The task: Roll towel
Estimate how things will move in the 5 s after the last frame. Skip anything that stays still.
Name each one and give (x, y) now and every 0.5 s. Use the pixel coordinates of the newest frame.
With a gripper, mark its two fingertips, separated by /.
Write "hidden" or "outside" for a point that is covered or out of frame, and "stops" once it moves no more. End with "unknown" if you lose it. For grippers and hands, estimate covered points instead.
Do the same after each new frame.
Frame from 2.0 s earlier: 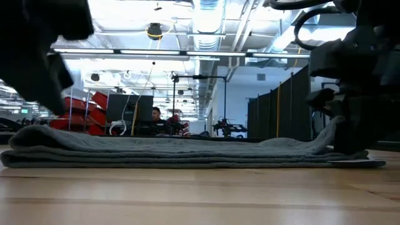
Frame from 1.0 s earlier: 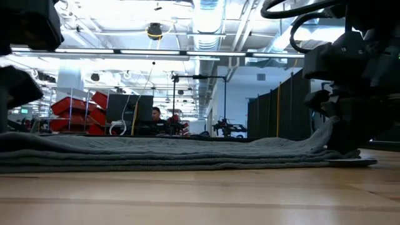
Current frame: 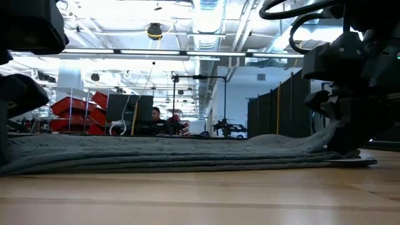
grey folded towel: (176, 153) (181, 152) (188, 152) (191, 152) (196, 152) (201, 152) (199, 152) (198, 152) (197, 152) (193, 154) (184, 156)
left gripper: (0, 164)/(6, 161) (41, 135)/(45, 132) (92, 99)/(96, 96) (109, 138)/(114, 136) (111, 141)/(116, 139) (115, 143)/(121, 141) (117, 144)/(122, 142) (119, 136)/(125, 134) (110, 114)/(116, 110) (42, 165)/(53, 158) (0, 171)/(7, 164)
right gripper: (331, 153)/(326, 147) (342, 151)/(336, 146) (356, 149)/(349, 144) (338, 137)/(332, 132) (340, 136)/(333, 133) (364, 151)/(355, 147) (348, 147)/(341, 144) (320, 139)/(315, 136) (259, 124)/(255, 121) (260, 139)/(255, 136) (264, 118)/(261, 114)

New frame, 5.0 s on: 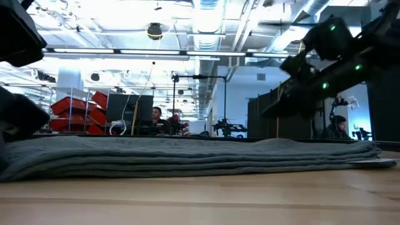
grey folded towel: (184, 156) (182, 156) (180, 156) (177, 156) (164, 157) (172, 153) (183, 149) (172, 152) (189, 151) stops
left gripper: (0, 171)/(7, 164) (33, 144)/(43, 137) (70, 139)/(78, 135) (51, 144)/(59, 141) (36, 161)/(47, 156) (65, 151)/(75, 147) (104, 149)/(113, 146) (97, 144)/(106, 141) (132, 115)/(137, 110) (146, 133)/(151, 128) (181, 121)/(185, 115)
right gripper: (264, 118)/(261, 114) (257, 136)/(252, 132) (255, 110)/(251, 106) (253, 108)/(249, 104) (251, 151)/(246, 148) (213, 123)/(209, 117) (176, 89)/(172, 80) (175, 148)/(170, 143) (265, 118)/(261, 113) (301, 159)/(295, 153) (328, 169)/(320, 162)

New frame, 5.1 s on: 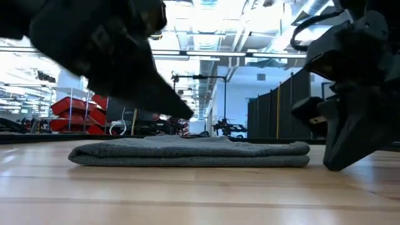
grey folded towel: (189, 151) (180, 151) (178, 151) (175, 151) (173, 151) (173, 151) (168, 151) (164, 152) (160, 152) (157, 153) (164, 153)
left gripper: (189, 119)/(193, 114) (202, 121)/(207, 115) (212, 118)/(217, 111) (216, 115)/(222, 108) (228, 124)/(234, 118) (252, 137)/(257, 132) (252, 148)/(259, 142) (246, 151)/(253, 145) (239, 153)/(246, 148) (233, 155)/(240, 150) (236, 153)/(244, 148)
right gripper: (334, 171)/(325, 164) (284, 143)/(279, 137) (297, 142)/(291, 136) (289, 143)/(283, 137) (268, 139)/(263, 133) (274, 145)/(268, 140) (265, 156)/(260, 151) (263, 158)/(258, 153) (264, 158)/(259, 153) (264, 159)/(259, 154) (263, 155)/(258, 150)

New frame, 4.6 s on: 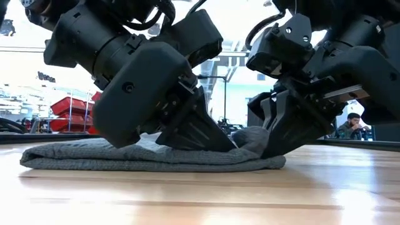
grey folded towel: (156, 153) (166, 153) (176, 153) (182, 153) (184, 154) (187, 154) (201, 155) (212, 155) (228, 154) (246, 154) (254, 156)
left gripper: (231, 155)/(239, 150) (238, 152)/(245, 147) (244, 149)/(251, 144) (239, 148)/(245, 144) (237, 148)/(243, 144) (245, 127)/(250, 122) (215, 136)/(222, 131) (192, 157)/(199, 153) (190, 160)/(198, 156) (196, 158)/(204, 153) (209, 149)/(214, 145)
right gripper: (264, 159)/(259, 154) (263, 154)/(258, 149) (262, 149)/(256, 145) (285, 151)/(278, 146) (303, 153)/(296, 147) (288, 132)/(282, 127) (266, 134)/(260, 130) (256, 141)/(251, 138) (274, 137)/(269, 134) (304, 144)/(297, 140) (333, 160)/(323, 155)

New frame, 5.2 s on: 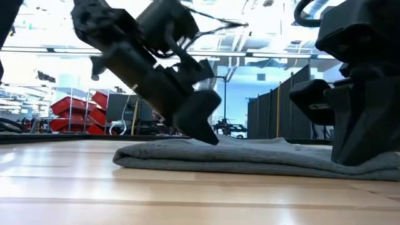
grey folded towel: (258, 157) (278, 156) (269, 161) (256, 157) (244, 153) (233, 151) (235, 151) (240, 150) (230, 149) stops
left gripper: (214, 145)/(219, 141) (193, 144)/(198, 141) (197, 120)/(201, 116) (170, 129)/(175, 126) (144, 138)/(150, 137) (179, 138)/(185, 136) (238, 138)/(243, 135) (252, 143)/(258, 141) (246, 143)/(252, 141) stops
right gripper: (345, 166)/(333, 161) (358, 153)/(347, 148) (312, 81)/(308, 76) (304, 98)/(299, 94) (295, 116)/(291, 112) (334, 140)/(327, 136) (362, 144)/(355, 139) (326, 132)/(321, 128) (307, 144)/(301, 141) (309, 141)/(304, 138) (311, 139)/(306, 136)

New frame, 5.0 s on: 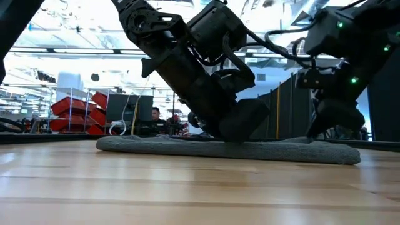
grey folded towel: (230, 149) (231, 149) (231, 149) (227, 149) (217, 149) stops
left gripper: (245, 143)/(251, 141) (245, 143)/(251, 141) (245, 143)/(251, 141) (239, 141)/(245, 139) (275, 128)/(279, 124) (266, 147)/(273, 144) stops
right gripper: (311, 139)/(306, 136) (318, 144)/(313, 141) (308, 128)/(302, 124) (330, 146)/(325, 142) (346, 154)/(341, 149) (326, 159)/(319, 149) (333, 159)/(326, 151) (318, 145)/(313, 136) (330, 151)/(323, 144) (323, 153)/(316, 144) (314, 141)/(308, 132)

